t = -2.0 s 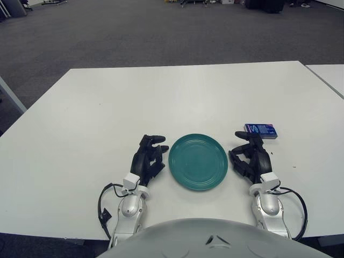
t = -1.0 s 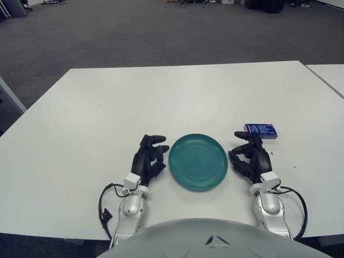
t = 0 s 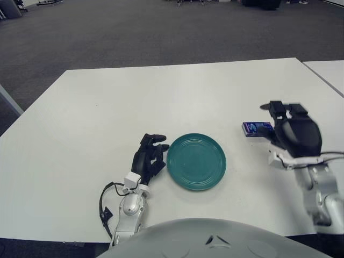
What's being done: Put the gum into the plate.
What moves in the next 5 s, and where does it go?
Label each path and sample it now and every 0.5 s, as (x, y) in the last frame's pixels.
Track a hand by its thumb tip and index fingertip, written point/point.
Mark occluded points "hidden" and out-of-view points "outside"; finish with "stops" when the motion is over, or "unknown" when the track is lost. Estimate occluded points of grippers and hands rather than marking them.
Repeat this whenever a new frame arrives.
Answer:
blue gum pack: (260, 131) (260, 131) (260, 131) (260, 131) (260, 131) (260, 131) (263, 129) (266, 127) (266, 128) stops
right robot hand: (258, 130)/(261, 107) (255, 126)/(256, 101) (250, 134)/(248, 111) (243, 142)/(240, 120) (243, 141)/(239, 121) (243, 141)/(239, 122) (245, 136)/(244, 123) (247, 131)/(248, 124) (246, 132)/(248, 127) (244, 135)/(246, 128) (243, 136)/(245, 129)

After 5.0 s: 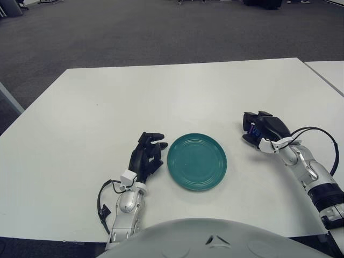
blue gum pack: (263, 130) (263, 130) (263, 130) (263, 123) (262, 118) (256, 116) (241, 118) (227, 121) (215, 127) (204, 135) (198, 146)
right robot hand: (243, 136)/(245, 129) (243, 135)/(246, 129) (243, 135)/(245, 128) (243, 130)/(245, 122) (242, 125)/(244, 117) (236, 124)/(237, 115) (223, 127)/(223, 118) (209, 131)/(209, 121) (199, 138)/(197, 128) (189, 146)/(186, 136) (185, 157)/(180, 146)

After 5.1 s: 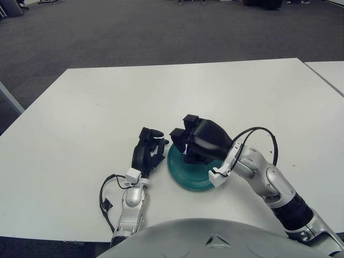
blue gum pack: (198, 149) (199, 152) (199, 157) (199, 162) stops
left robot hand: (162, 139)/(163, 135) (162, 138)/(163, 133) (159, 139)/(164, 130) (155, 137)/(160, 127) (150, 132)/(154, 116) (152, 132)/(156, 115) (151, 135)/(157, 121) (151, 137)/(158, 125) (151, 139)/(157, 127) (150, 140)/(156, 128) (150, 141)/(156, 130)
right robot hand: (185, 160)/(180, 149) (186, 162)/(180, 153) (186, 166)/(180, 155) (187, 173)/(173, 153) (190, 175)/(164, 138) (191, 166)/(170, 127) (200, 136)/(196, 107) (229, 118)/(231, 105) (240, 129)/(243, 119) (243, 133)/(246, 123) (241, 133)/(245, 122)

